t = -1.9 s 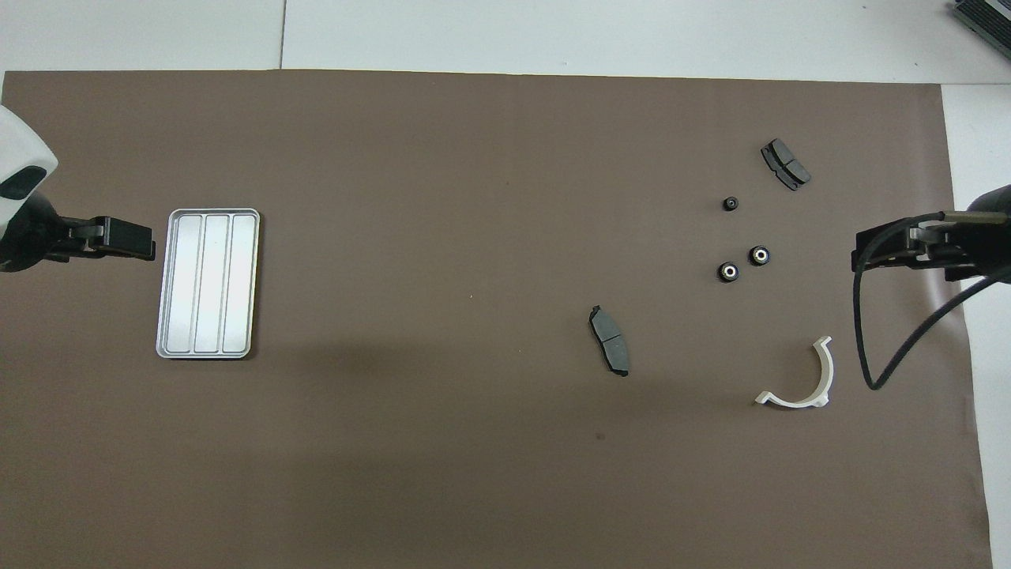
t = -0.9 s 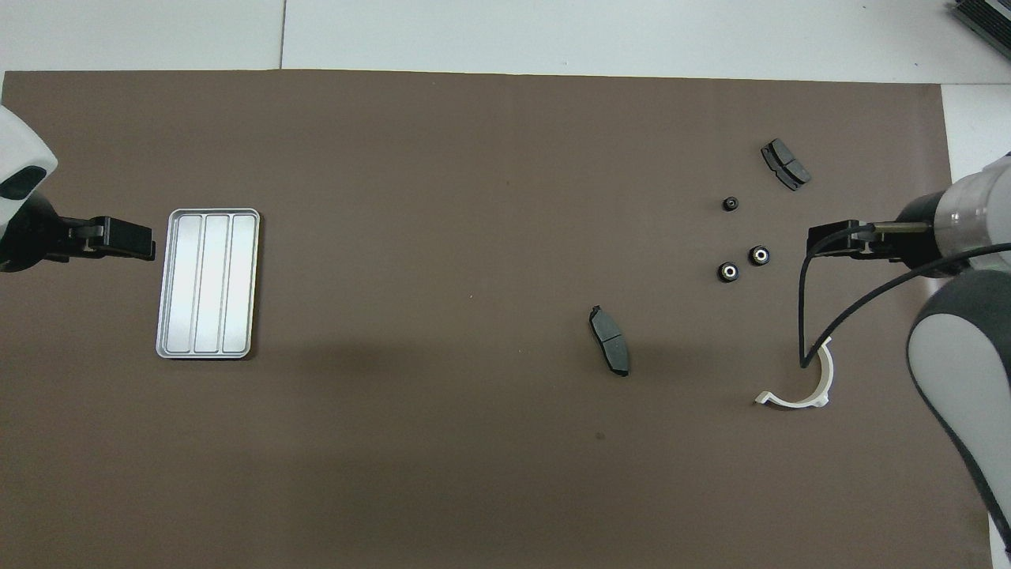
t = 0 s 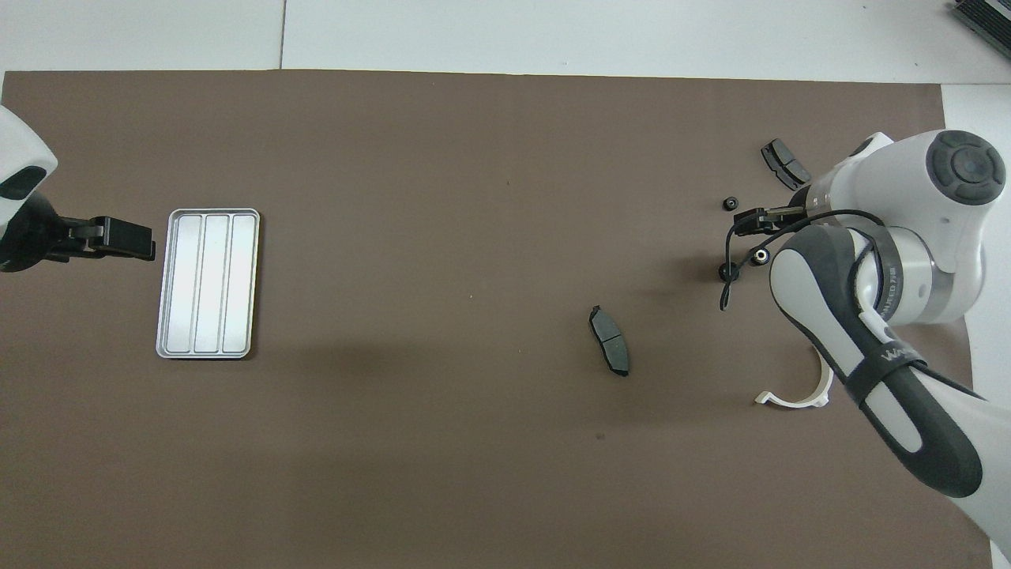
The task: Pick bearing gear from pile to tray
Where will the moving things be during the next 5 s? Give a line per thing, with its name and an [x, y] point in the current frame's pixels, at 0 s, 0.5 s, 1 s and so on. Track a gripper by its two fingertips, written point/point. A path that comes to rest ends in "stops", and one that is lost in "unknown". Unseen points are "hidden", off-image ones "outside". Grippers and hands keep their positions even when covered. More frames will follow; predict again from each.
robot's right gripper: [800, 226]/[742, 228] [794, 246]/[741, 247] [784, 255]/[740, 256] [781, 253]/[742, 254] [779, 255]/[742, 255] [770, 254]/[751, 254] [771, 234]/[749, 233] [639, 241]/[617, 235] [514, 274]/[493, 266] [472, 297]/[453, 289] [487, 292]/[445, 275]

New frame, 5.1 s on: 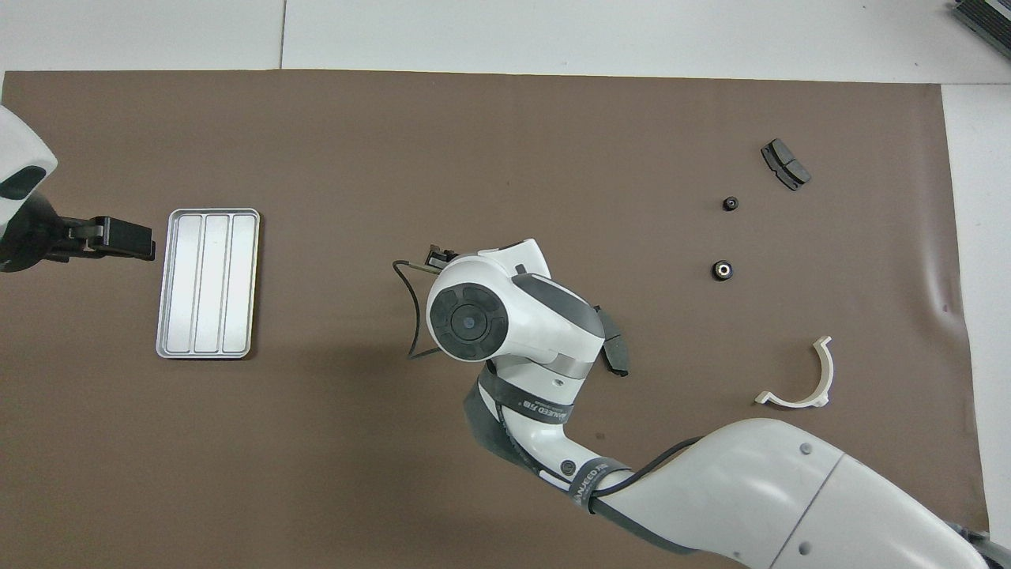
robot's right gripper: [506, 277]/[454, 256] [633, 211]/[573, 202] [741, 183]/[682, 189] [780, 185]/[725, 192] [763, 191]/[713, 196] [744, 207]/[719, 210] [744, 208]/[720, 211] [744, 207]/[720, 210] stops

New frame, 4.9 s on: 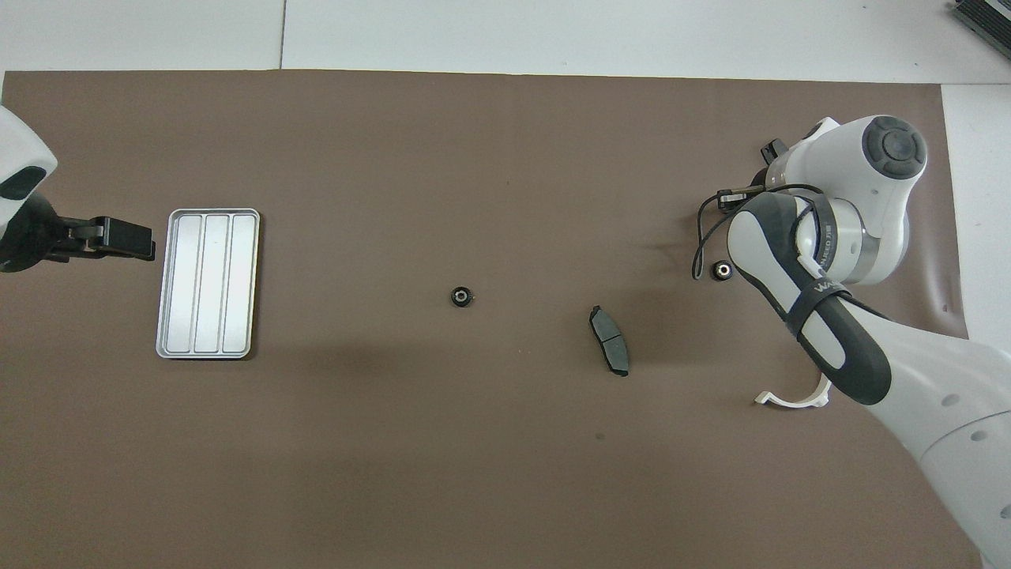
robot's left gripper: [144, 249]/[61, 251] [144, 249]/[61, 251] [144, 249]/[61, 251] [144, 249]/[61, 251] [237, 238]/[156, 241] [426, 255]/[357, 264] [485, 256]/[427, 265] [492, 269]/[437, 278] [487, 282]/[435, 290] [482, 288]/[447, 293] [472, 290]/[452, 293]
robot's right gripper: [740, 206]/[727, 207] [752, 197]/[738, 197] [793, 204]/[778, 203] [812, 223]/[795, 221] [728, 236]/[711, 233] [683, 241]/[666, 237] [656, 247]/[640, 243] [646, 252]/[630, 248] stops

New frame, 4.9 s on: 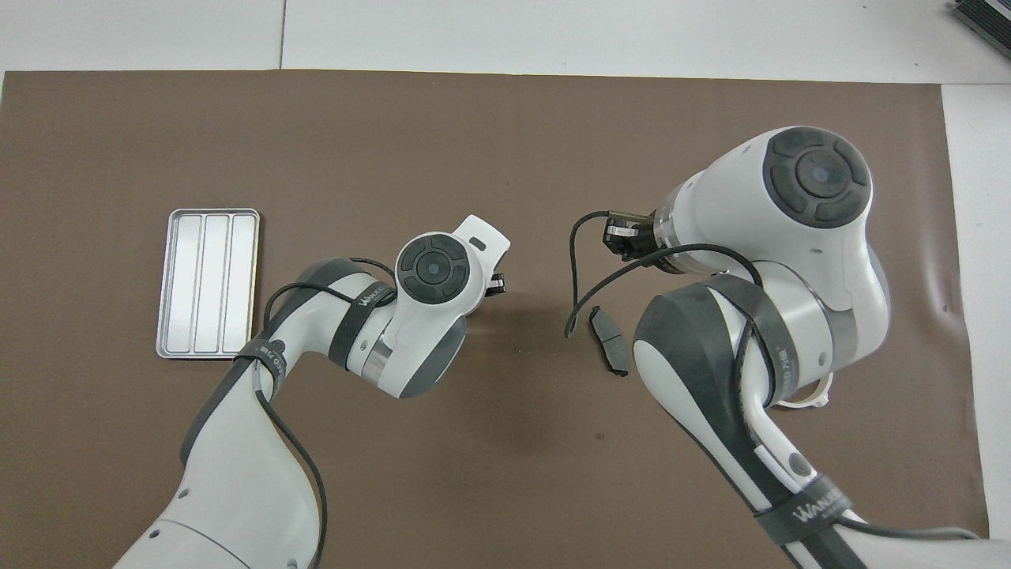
black bearing gear with silver centre: hidden hidden [278, 213] [251, 236] [230, 253] hidden [229, 253] stops
robot's left gripper: [473, 289]/[451, 293] [469, 285]/[450, 289] [333, 214]/[313, 217] [233, 234]/[213, 233] [243, 246]/[210, 244] [311, 205]/[264, 211] [440, 243]/[399, 249] [491, 268]/[458, 271] [500, 282]/[469, 284] [498, 285]/[471, 287] [491, 285]/[477, 286]
robot's right gripper: [645, 257]/[629, 253] [639, 256]/[623, 252] [564, 278]/[549, 273] [510, 286]/[496, 281] [494, 292]/[476, 288] [521, 285]/[466, 269] [594, 251]/[534, 240] [704, 217]/[643, 221] [753, 242]/[697, 253] [752, 257]/[700, 268] [738, 270]/[705, 278]

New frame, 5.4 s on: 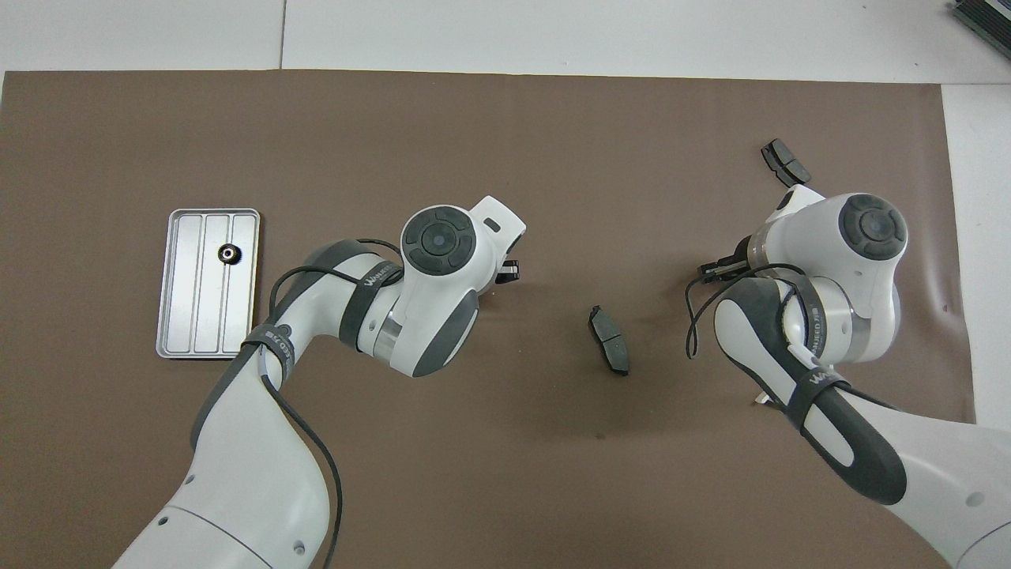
small black bearing gear: hidden hidden [204, 237] [201, 270] [201, 270] [201, 270] hidden hidden hidden [201, 270] [201, 270]
robot's left gripper: [485, 278]/[471, 279] [321, 205]/[307, 206] [202, 235]/[188, 234] [208, 270]/[184, 266] [241, 230]/[198, 225] [311, 214]/[266, 217] [351, 209]/[310, 218] [441, 215]/[406, 224] [495, 244]/[461, 249] [503, 274]/[471, 276] [503, 284]/[472, 286]
robot's right gripper: [734, 267]/[706, 274] [733, 265]/[708, 271] [731, 266]/[712, 270] [664, 246]/[643, 243] [544, 270]/[523, 262] [501, 290]/[481, 284] [515, 291]/[469, 277] [603, 235]/[546, 215] [705, 204]/[641, 191] [832, 209]/[758, 202] [977, 240]/[889, 237]

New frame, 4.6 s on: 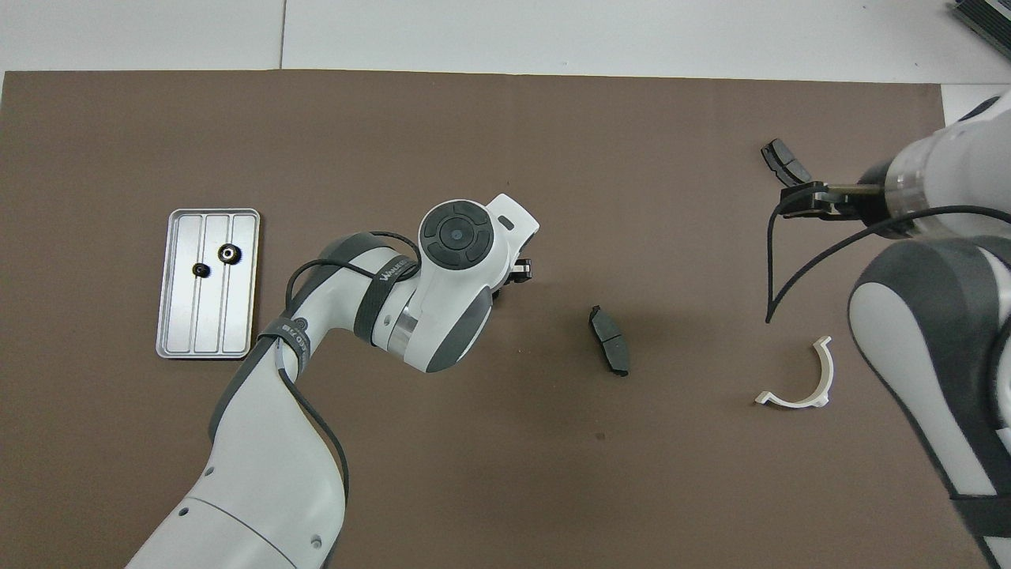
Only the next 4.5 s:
black bearing gear with silver centre: [490, 291] hidden hidden hidden hidden [225, 240] [226, 289] [217, 289] stops
robot's left gripper: [502, 276]/[470, 278] [504, 286]/[473, 287] [500, 289]/[480, 290] [495, 283]/[475, 284] [348, 213]/[327, 214] [219, 244]/[198, 241] [220, 279]/[183, 272] [212, 256]/[163, 246] [150, 211]/[80, 203] [73, 202]/outside
robot's right gripper: [870, 216]/[794, 210] [982, 246]/[894, 243] [962, 252]/[876, 250] [958, 268]/[872, 266] [958, 276]/[872, 273] stops

